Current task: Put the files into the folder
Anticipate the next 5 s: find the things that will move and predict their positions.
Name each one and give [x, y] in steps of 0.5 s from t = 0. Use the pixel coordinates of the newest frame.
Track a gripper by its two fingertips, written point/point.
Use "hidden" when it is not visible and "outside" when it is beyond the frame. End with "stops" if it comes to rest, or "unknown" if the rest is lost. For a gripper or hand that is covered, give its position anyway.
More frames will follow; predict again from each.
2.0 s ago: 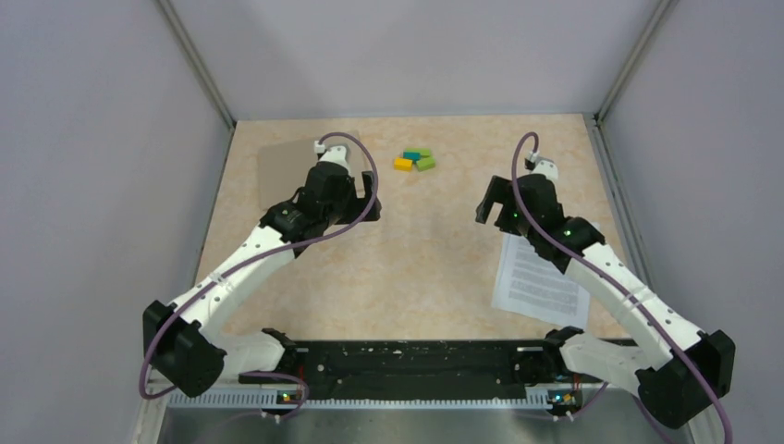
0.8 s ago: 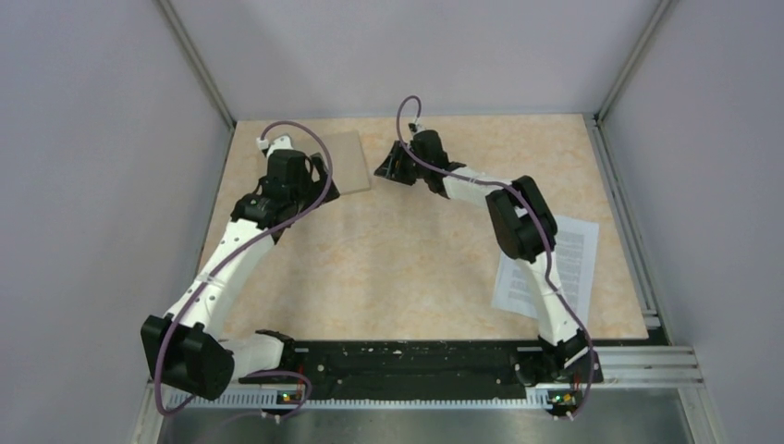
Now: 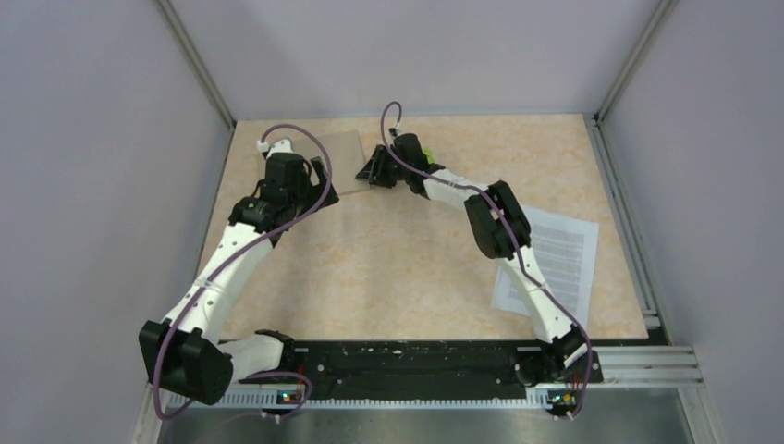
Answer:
tan folder: [311, 168] [308, 173] [311, 183] [316, 194] [321, 203] [321, 211] [331, 223] [364, 244] [401, 239] stops
robot's left gripper: [299, 205]/[332, 192] [293, 198]/[321, 175] [293, 172]/[310, 140] [276, 179]/[290, 145] [271, 182]/[286, 151] [270, 179]/[282, 157] [272, 184]/[272, 184] [300, 199]/[300, 199] [339, 188]/[339, 188] [318, 201]/[323, 198] [299, 221]/[312, 214]
robot's right gripper: [355, 179]/[363, 182] [356, 191]/[357, 191] [356, 221]/[357, 221] [351, 234]/[351, 234] [350, 245]/[351, 245] [349, 250]/[350, 250] [352, 262]/[362, 252] [365, 245]/[391, 224] [397, 239]/[426, 227] [397, 252]/[426, 243] [390, 255]/[419, 246]

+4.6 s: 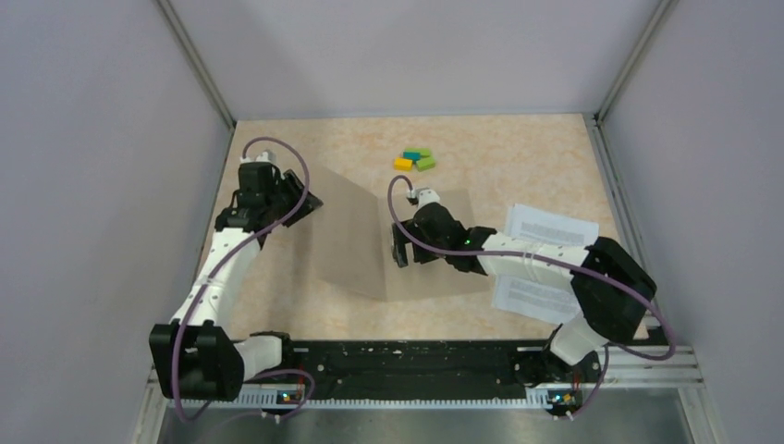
robot's left gripper: [309, 210]/[321, 202] [299, 225]/[310, 219] [303, 227]/[314, 221] [319, 192]/[334, 186] [405, 231]/[422, 227] [429, 247]/[439, 245] [408, 245]/[417, 241] [406, 244]/[417, 240] [430, 240]/[444, 236] [433, 237]/[447, 234] [449, 250]/[462, 248]
robot's right gripper: [395, 254]/[423, 245] [391, 254]/[420, 245] [404, 246]/[421, 242] [406, 245]/[426, 242] [444, 214]/[477, 219] [503, 249]/[535, 263] [505, 263]/[536, 278] [506, 266]/[528, 278] [504, 260]/[533, 275] [505, 256]/[533, 269] [510, 258]/[522, 264]

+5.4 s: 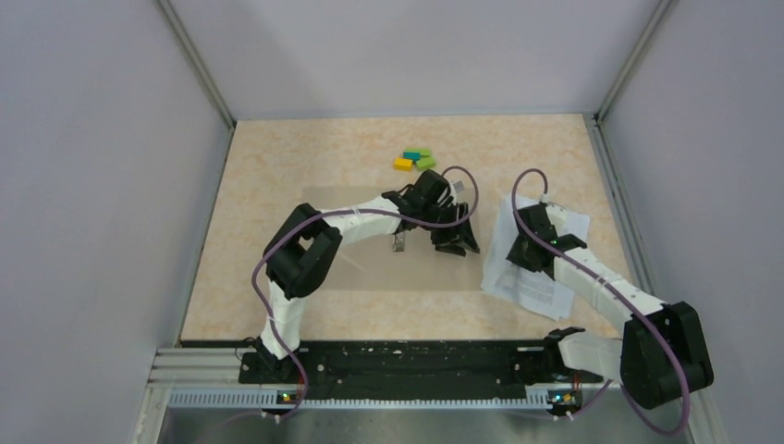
printed paper sheet: [534, 254] [523, 250] [515, 247] [513, 247] [513, 248] [512, 249] [477, 220] [429, 212] [409, 232] [398, 231] [394, 230]
robot's left gripper: [466, 254]/[479, 251] [475, 265]/[487, 256] [477, 272]/[486, 258] [482, 260]/[488, 247] [485, 271]/[492, 258] [487, 264]/[487, 264] [450, 247]/[450, 247] [397, 237]/[397, 237] [366, 259]/[366, 259] [354, 261]/[354, 261] [352, 264]/[352, 264]
robot's right gripper: [515, 256]/[521, 259] [504, 246]/[510, 249] [492, 236]/[498, 239] [492, 239]/[498, 243] [491, 239]/[497, 243] [488, 240]/[504, 251] [482, 223]/[511, 237] [468, 223]/[495, 235] [442, 223]/[467, 231] [424, 226]/[447, 233] [405, 224]/[425, 233]

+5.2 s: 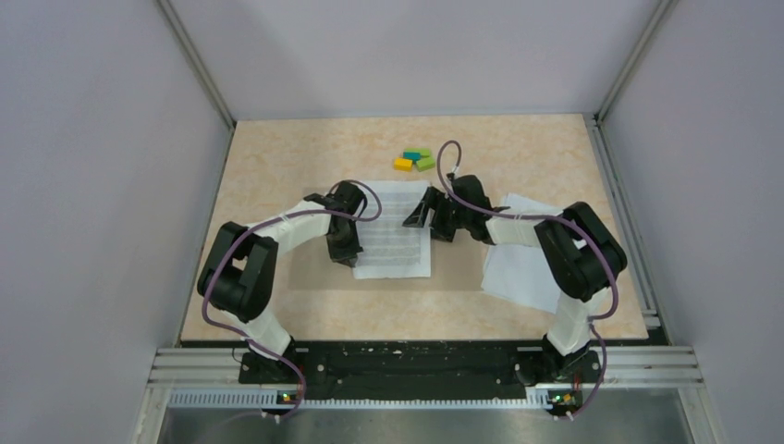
tan folder: [390, 238] [390, 238] [390, 238] [390, 238] [390, 238] [390, 238] [390, 238] [391, 238] [399, 239] [409, 240] [409, 240]
printed paper sheet: [393, 229] [395, 227] [395, 226] [395, 214] [395, 201] [386, 210] [382, 219] [387, 226] [394, 232] [396, 229] [393, 221]
robot's left gripper: [353, 265]/[353, 265] [360, 264]/[360, 264] [357, 259]/[365, 256] [324, 256]/[340, 246] [309, 261]/[325, 248] [288, 267]/[303, 251] [276, 266]/[284, 251] [284, 252]/[285, 250] [308, 251]/[308, 250] [314, 253]/[315, 253] [315, 253]/[315, 253]
robot's right gripper: [404, 224]/[422, 234] [406, 227]/[417, 233] [412, 235]/[412, 235] [404, 222]/[405, 222] [405, 215]/[405, 215] [391, 224]/[391, 224] [399, 237]/[400, 237] [400, 238]/[400, 238] [407, 248]/[408, 248] [415, 240]/[415, 239] [412, 226]/[412, 226]

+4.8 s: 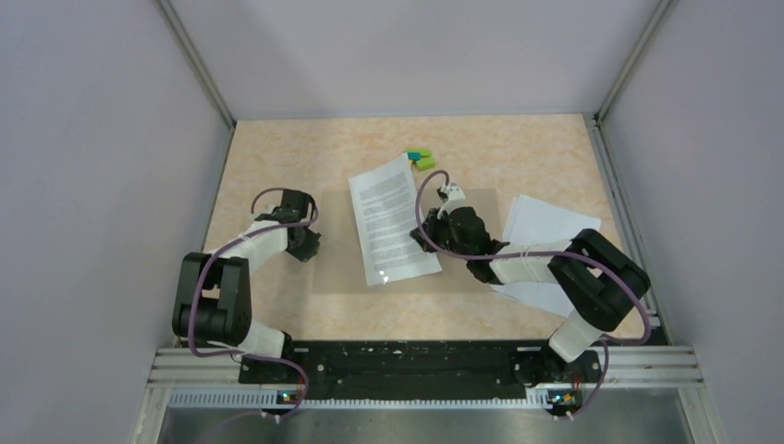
printed paper sheet: [392, 222] [393, 220] [384, 224] [378, 226] [372, 228] [369, 229] [367, 230] stops
robot's right gripper: [412, 231]/[412, 231] [406, 230]/[407, 230] [398, 235]/[398, 235] [395, 233]/[395, 233] [384, 239]/[385, 238] [387, 235]/[388, 235] [383, 242]/[384, 242] [381, 240]/[385, 240] [390, 234]/[391, 234] stops

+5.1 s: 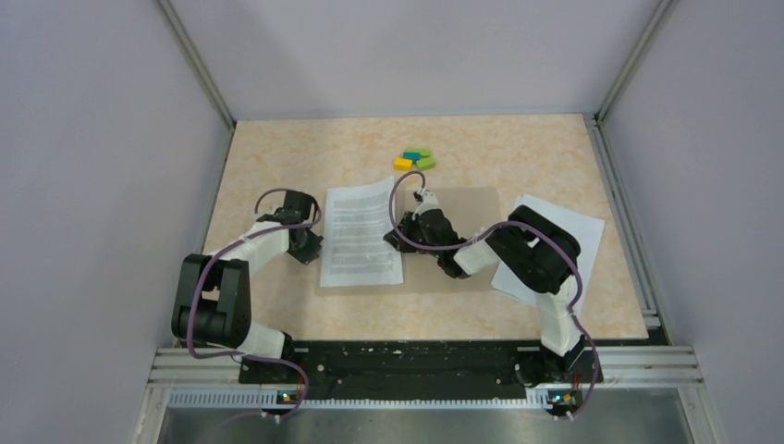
tan folder: [412, 240] [412, 240] [412, 240] [412, 240] [412, 240] [412, 240] [412, 240] [412, 240] [411, 241] [412, 247] [418, 260]
printed paper sheet: [361, 234] [360, 236] [359, 237] [360, 239] [363, 238] [362, 240] [360, 242] [360, 242] [360, 242] [361, 250] [369, 266]
robot's left gripper: [317, 256]/[317, 256] [317, 256]/[317, 256] [317, 256]/[317, 256] [317, 256]/[317, 256] [317, 256]/[317, 256] [317, 256]/[317, 256] [317, 256]/[317, 256] [322, 227]/[330, 220] [361, 230]/[370, 224] [367, 243]/[375, 237] [366, 273]/[373, 268]
robot's right gripper: [384, 237]/[385, 237] [382, 240]/[382, 240] [382, 240]/[382, 240] [385, 242]/[386, 242] [388, 240]/[388, 240] [382, 243]/[382, 243] [381, 244]/[382, 244] [391, 228]/[411, 226] [416, 239]/[435, 238] [417, 246]/[427, 244] [426, 261]/[435, 259]

